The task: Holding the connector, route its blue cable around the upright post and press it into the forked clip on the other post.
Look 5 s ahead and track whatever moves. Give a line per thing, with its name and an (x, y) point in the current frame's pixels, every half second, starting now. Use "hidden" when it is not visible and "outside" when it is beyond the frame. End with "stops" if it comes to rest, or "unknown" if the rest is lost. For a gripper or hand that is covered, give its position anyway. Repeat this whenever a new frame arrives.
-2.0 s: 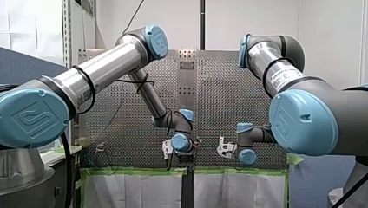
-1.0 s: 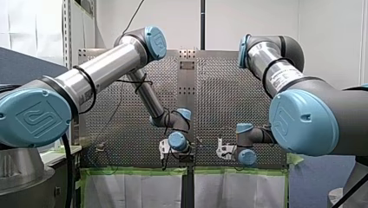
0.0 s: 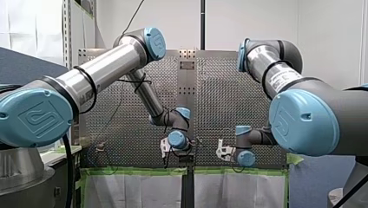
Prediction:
robot's left gripper: (187, 146) (188, 146) (189, 148) (187, 147) (187, 147) (184, 147) (183, 149) (185, 148) (184, 156) (181, 151) (184, 151)

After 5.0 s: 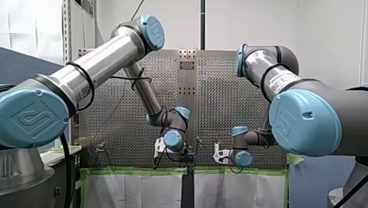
robot's left gripper: (184, 151) (189, 141) (193, 139) (194, 135) (187, 138) (186, 140) (187, 140) (187, 140) (188, 140) (186, 140) (184, 145)

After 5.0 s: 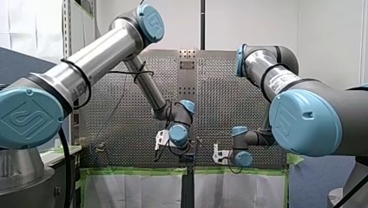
robot's left gripper: (184, 145) (182, 149) (181, 149) (182, 150) (183, 150) (185, 150) (186, 154) (187, 153) (188, 150) (188, 153) (191, 149)
robot's right gripper: (226, 155) (227, 150) (226, 154) (227, 154) (227, 148) (227, 145) (227, 143) stops

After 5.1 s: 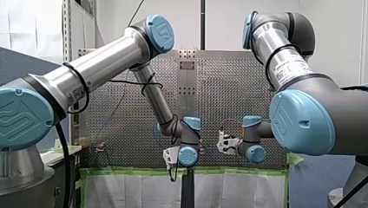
robot's left gripper: (191, 149) (190, 158) (192, 155) (193, 152) (192, 152) (191, 154) (191, 150) (193, 146) (191, 144) (187, 144) (187, 143)

